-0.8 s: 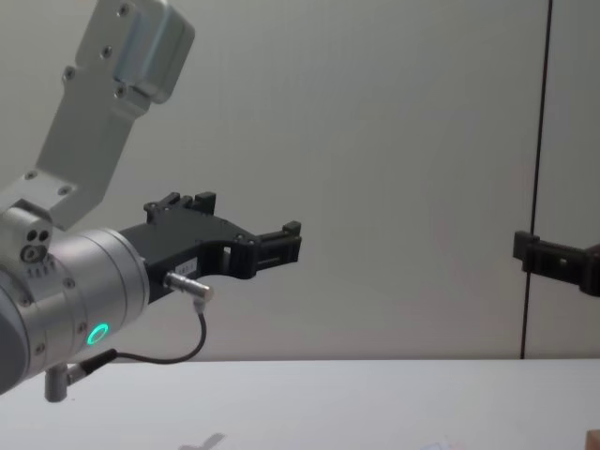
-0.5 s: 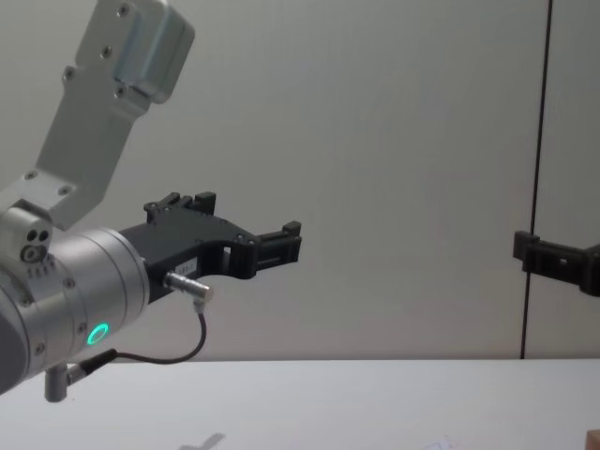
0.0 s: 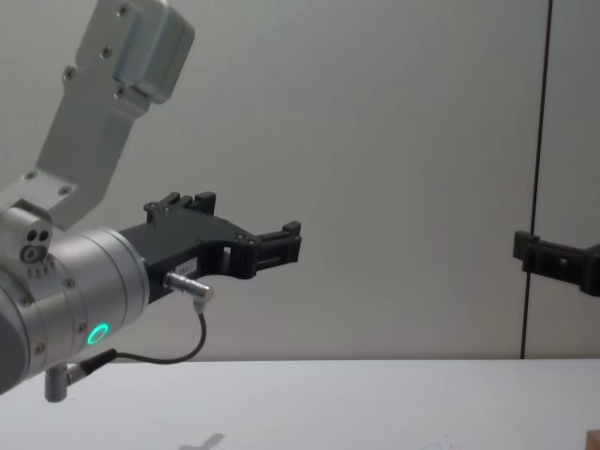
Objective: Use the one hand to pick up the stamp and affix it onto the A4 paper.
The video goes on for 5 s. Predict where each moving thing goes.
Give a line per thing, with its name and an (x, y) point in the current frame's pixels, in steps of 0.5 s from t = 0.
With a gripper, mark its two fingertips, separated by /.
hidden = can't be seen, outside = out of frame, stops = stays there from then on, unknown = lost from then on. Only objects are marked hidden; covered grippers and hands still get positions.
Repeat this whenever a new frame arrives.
wooden stamp: (598, 448) (598, 448) (598, 448) (598, 448) (598, 448) (586, 437) (567, 418) (532, 398) (465, 415) (420, 436) (422, 441)
right gripper: (518, 246)/(598, 228) (529, 260)/(598, 242) (548, 308)/(598, 289) (562, 377)/(598, 357) (565, 430)/(598, 410) (558, 435)/(591, 419) (546, 416)/(576, 404) (517, 396)/(545, 387) (450, 412)/(479, 403) (405, 434)/(432, 426) (408, 440)/(435, 436)

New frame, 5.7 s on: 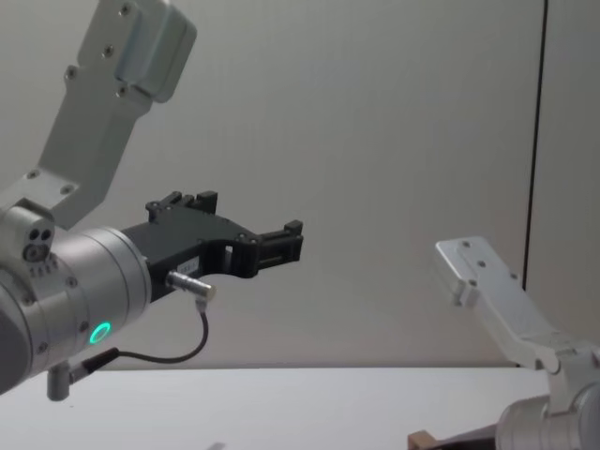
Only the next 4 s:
wooden stamp: (426, 448) (426, 448) (427, 430) (441, 351) (498, 331) (564, 389) (592, 424) hidden (597, 448)
right gripper: (412, 448)/(439, 448) (412, 448)/(439, 448) (412, 432)/(440, 431) (424, 354)/(451, 347) (480, 333)/(508, 327) (548, 394)/(574, 386) (575, 433)/(598, 423) (565, 434)/(598, 420) (558, 393)/(598, 376)

